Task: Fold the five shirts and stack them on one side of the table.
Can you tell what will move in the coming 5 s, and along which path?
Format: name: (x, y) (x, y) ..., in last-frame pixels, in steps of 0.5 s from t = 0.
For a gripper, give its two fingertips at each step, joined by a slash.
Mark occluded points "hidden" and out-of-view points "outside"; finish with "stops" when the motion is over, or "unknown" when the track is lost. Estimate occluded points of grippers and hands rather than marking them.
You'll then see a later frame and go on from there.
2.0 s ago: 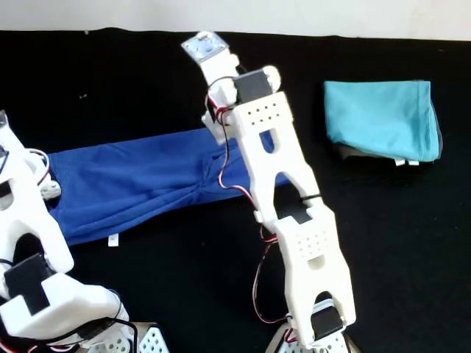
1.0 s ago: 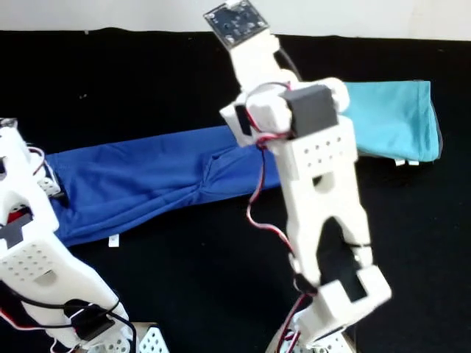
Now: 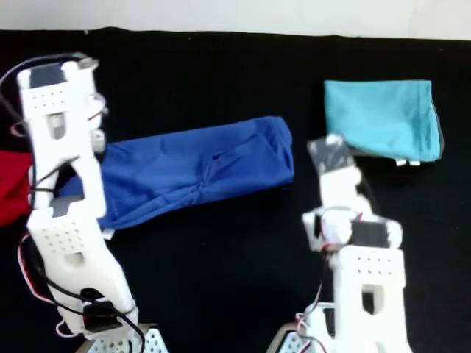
blue shirt: (174, 174) (206, 166) (231, 159) (232, 158) (229, 156) (231, 159) (232, 159) (232, 158) (235, 156) stops
left gripper: (101, 160)/(99, 156) (185, 147)/(182, 142) (255, 137)/(252, 133) (261, 139)/(258, 135) (241, 140)/(238, 135) (256, 157)/(253, 153) (260, 156)/(257, 151) (259, 161)/(256, 156) (280, 166)/(276, 162) (285, 171)/(281, 166) (291, 176)/(286, 171)
right gripper: (316, 235)/(327, 235) (316, 259)/(325, 258) (316, 278)/(324, 278) (316, 279)/(324, 279) (316, 279)/(324, 279) (316, 279)/(324, 279) (316, 279)/(324, 279) (319, 279)/(327, 278) (325, 277)/(333, 277) (329, 275)/(337, 276) (333, 274)/(341, 274)

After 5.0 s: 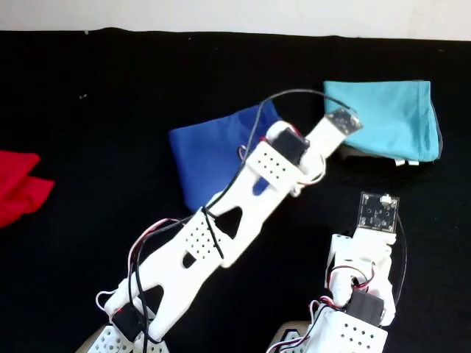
left gripper: (291, 176)/(286, 171) (291, 172)/(285, 163) (294, 170)/(285, 159) (278, 153)/(268, 144) (263, 137)/(252, 129) (247, 138)/(236, 130) (231, 150)/(222, 142) (224, 156)/(215, 149) (218, 161)/(209, 154) (183, 194)/(176, 187) (149, 226)/(144, 220)
right gripper: (333, 274)/(341, 274) (333, 274)/(341, 274) (333, 274)/(341, 274) (333, 274)/(340, 274) (333, 274)/(340, 274) (332, 274)/(340, 274) (331, 274)/(339, 274) (331, 274)/(338, 274) (330, 274)/(338, 274) (329, 251)/(338, 252) (328, 229)/(338, 229)

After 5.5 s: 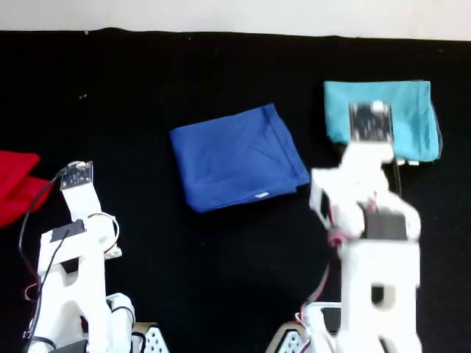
blue shirt: (236, 159) (236, 159) (236, 159) (236, 160) (257, 147) (299, 112) (338, 110) (367, 109) (377, 98) (381, 104) (384, 110)
right gripper: (326, 207)/(338, 207) (277, 151)/(301, 149) (267, 158)/(301, 153) (271, 157)/(284, 155) (292, 137)/(299, 136) (320, 112)/(327, 111) (360, 113)/(367, 113) (393, 115)/(400, 115) (404, 106)/(411, 106) (410, 109)/(416, 109) (415, 113)/(421, 113)

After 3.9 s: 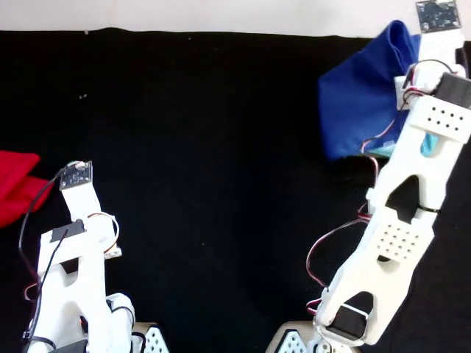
blue shirt: (377, 96) (380, 103) (383, 109) (386, 114) stops
right gripper: (403, 105)/(410, 105) (409, 109)/(415, 109) (414, 112)/(420, 112) (415, 114)/(422, 114) (409, 120)/(426, 121) (424, 101)/(444, 105) (400, 82)/(418, 86) (359, 118)/(375, 120) (329, 182)/(341, 182) (298, 246)/(307, 244) (286, 272)/(294, 269)

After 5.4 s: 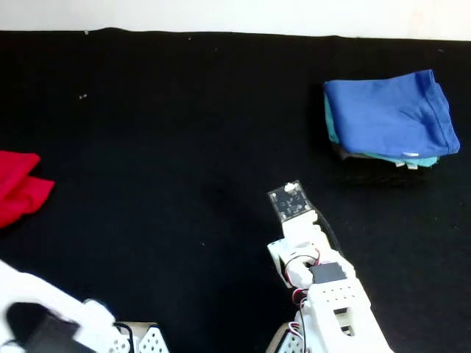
red shirt: (18, 186) (18, 186) (18, 187) (49, 169) (119, 152) (176, 163) (167, 182) (164, 182) (164, 182) (174, 177) (200, 162)
left gripper: outside outside outside outside (112, 142)/(110, 136) (148, 154)/(146, 146) (115, 180)/(111, 168) (81, 198)/(78, 189) (55, 211)/(52, 206) (54, 219)/(52, 215) (67, 221)/(64, 216)
right gripper: (286, 272)/(294, 269) (286, 272)/(294, 269) (286, 272)/(294, 269) (286, 272)/(294, 269) (286, 272)/(294, 269) (286, 272)/(294, 269) (286, 270)/(294, 267) (267, 258)/(274, 253) (208, 229)/(218, 219) (190, 183)/(200, 174) (250, 133)/(257, 130)

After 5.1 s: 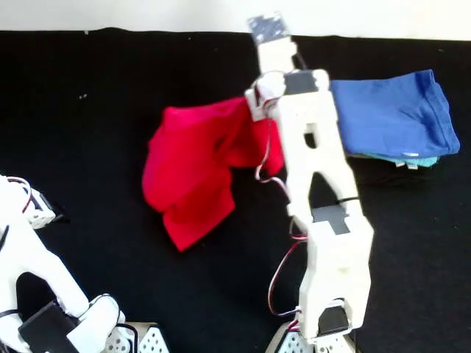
red shirt: (205, 160) (222, 150) (222, 148) (222, 147) (224, 146) (229, 146) (229, 146) (229, 146) (208, 138) (194, 133) (201, 135)
left gripper: (69, 221)/(67, 216) (68, 224)/(66, 219) (66, 225)/(64, 220) (60, 230)/(58, 225) (62, 230)/(59, 225) (70, 226)/(68, 221) (80, 236)/(78, 230) stops
right gripper: (262, 124)/(269, 121) (270, 108)/(285, 105) (192, 156)/(206, 147) (174, 171)/(182, 164) (190, 160)/(197, 155) (201, 146)/(212, 140) (189, 163)/(203, 154) (201, 157)/(209, 152) (198, 128)/(204, 124) (194, 120)/(199, 116) (221, 120)/(227, 117)

